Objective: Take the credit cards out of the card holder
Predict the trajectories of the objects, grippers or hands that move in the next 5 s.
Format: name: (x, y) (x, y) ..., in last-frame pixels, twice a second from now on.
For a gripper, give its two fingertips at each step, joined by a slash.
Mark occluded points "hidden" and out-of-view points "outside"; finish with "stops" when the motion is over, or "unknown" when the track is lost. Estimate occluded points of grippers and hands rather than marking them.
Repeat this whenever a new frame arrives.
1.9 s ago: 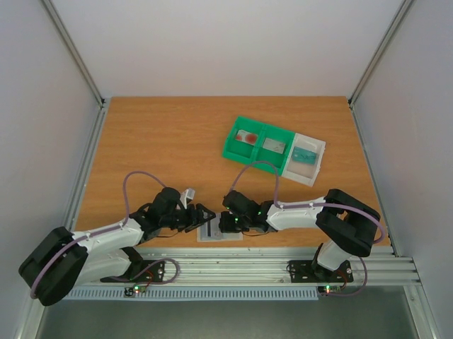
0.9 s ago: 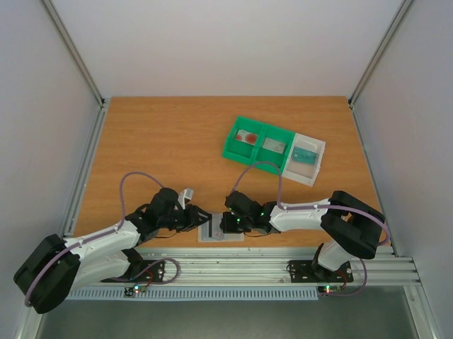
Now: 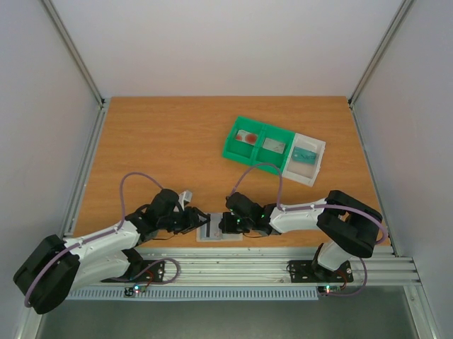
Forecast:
white card with black stripe: (214, 227) (214, 227) (214, 227) (213, 227) (213, 227) (214, 226) (215, 226) (224, 224) (231, 217) (223, 213) (214, 211)
robot's left gripper: (203, 224)/(210, 221) (203, 225)/(205, 225) (206, 226)/(206, 226) (205, 225)/(205, 225) (205, 225)/(206, 225) (205, 225)/(205, 225) (205, 225)/(205, 225) (206, 224)/(206, 224) (204, 219)/(211, 216) (202, 212)/(212, 205) (206, 215)/(210, 208)
robot's right gripper: (220, 227)/(220, 227) (220, 228)/(221, 227) (219, 228)/(221, 227) (219, 228)/(219, 228) (222, 227)/(222, 227) (218, 227)/(221, 226) (220, 226)/(221, 226) (227, 223)/(227, 223) (232, 217)/(232, 217) (223, 215)/(223, 215) (214, 221)/(214, 221)

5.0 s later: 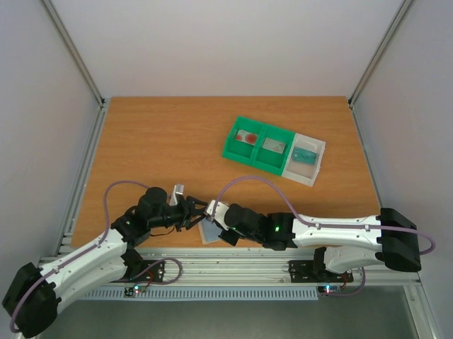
white card with black stripe: (214, 210) (212, 212) (211, 212) (211, 208) (212, 205) (211, 204) (223, 200) (239, 178) (261, 156) (273, 149) (273, 146)
robot's left gripper: (206, 215)/(210, 208) (206, 210)/(206, 210) (205, 210)/(205, 210) (206, 205)/(206, 205) (206, 203)/(206, 203) (204, 203)/(205, 203) (196, 210)/(207, 205) (191, 214)/(207, 209) (190, 216)/(207, 212) (190, 217)/(206, 213) (189, 219)/(206, 215)
robot's right gripper: (214, 221)/(214, 221) (212, 224)/(214, 217) (217, 214)/(222, 205) (224, 213)/(231, 208) (217, 212)/(221, 209) (221, 209)/(221, 209) (229, 206)/(229, 206) (244, 182)/(244, 182) (266, 159)/(266, 159) (273, 152)/(273, 152) (272, 151)/(272, 151)

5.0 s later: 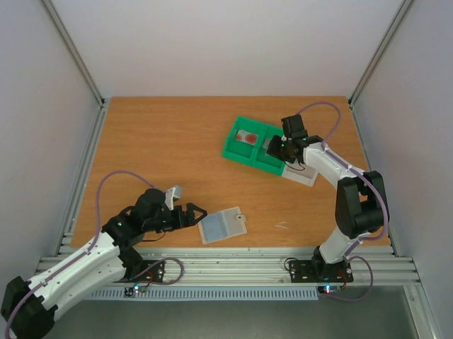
robot's left gripper: (189, 219)/(206, 215) (187, 222)/(205, 218) (186, 222)/(204, 218) (186, 223)/(205, 219) (187, 225)/(205, 220) (187, 224)/(206, 220) (187, 223)/(207, 219) (188, 222)/(209, 218) (196, 218)/(216, 213) (197, 216)/(217, 212) (192, 216)/(211, 211)
robot's right gripper: (272, 151)/(272, 151) (271, 145)/(271, 145) (270, 143)/(270, 143) (271, 143)/(273, 143) (273, 142)/(278, 143) (278, 138)/(285, 139) (268, 160)/(274, 160) (264, 184)/(271, 183) (265, 191)/(271, 190) (260, 196)/(266, 194) (241, 211)/(246, 207)

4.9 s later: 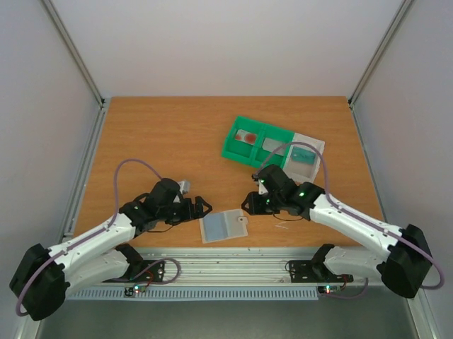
robot's left gripper: (192, 215)/(211, 210) (194, 225)/(209, 219) (198, 225)/(211, 219) (203, 225)/(214, 218) (203, 225)/(214, 218) (201, 225)/(213, 218) (204, 224)/(213, 219) (209, 219)/(209, 219) (210, 220)/(211, 219) (212, 220)/(213, 219) (213, 221)/(215, 220)
robot's right gripper: (242, 209)/(248, 206) (224, 222)/(228, 219) (220, 226)/(224, 224) (221, 225)/(221, 225) (220, 225)/(221, 225) (220, 225)/(221, 225) (219, 226)/(220, 226) stops

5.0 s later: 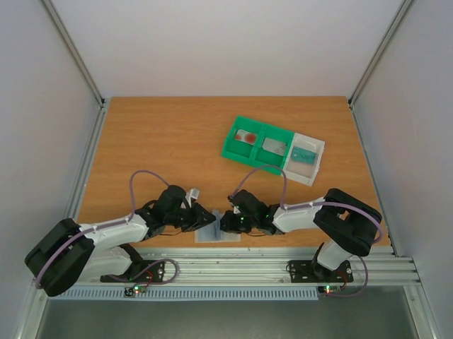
robot's left gripper: (213, 221)/(215, 220) (213, 220)/(215, 219) (214, 221)/(217, 220) (219, 223)/(223, 221) (221, 223)/(226, 221) (221, 223)/(226, 221) (221, 223)/(227, 221) (224, 223)/(230, 220) (222, 224)/(228, 222) (218, 222)/(222, 220) (221, 223)/(224, 222)
robot's right gripper: (217, 228)/(219, 227) (223, 227)/(227, 226) (229, 227)/(230, 227) (230, 227)/(232, 226) (226, 228)/(231, 225) (221, 231)/(227, 227) (221, 230)/(229, 227) (225, 229)/(230, 227) (227, 228)/(231, 227) (233, 229)/(235, 228) (227, 226)/(228, 226)

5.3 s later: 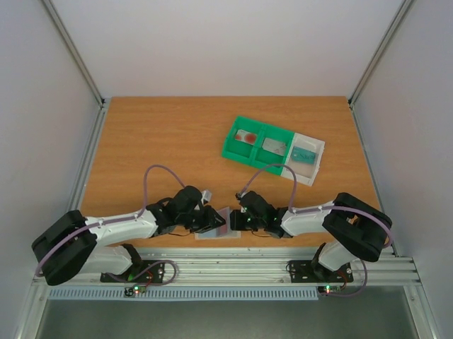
red and white card: (222, 222) (228, 221) (230, 222) (231, 222) (228, 221) (224, 221) (222, 221) (219, 220) (217, 219) (214, 217) (213, 218)
robot's left gripper: (221, 225)/(225, 223) (216, 226)/(222, 224) (215, 226)/(222, 224) (215, 223)/(222, 221) (216, 224)/(222, 222) (221, 222)/(223, 221) (217, 219)/(222, 217) (192, 220)/(199, 217) (191, 224)/(199, 222) (199, 226)/(204, 223) (195, 222)/(202, 219)
robot's right gripper: (225, 222)/(227, 221) (235, 221)/(240, 219) (239, 218)/(244, 216) (235, 220)/(238, 219) (233, 225)/(236, 224) (229, 225)/(232, 224) (224, 224)/(228, 223) (221, 224)/(225, 223) (218, 222)/(222, 221) (210, 219)/(214, 218) (217, 221)/(222, 219)

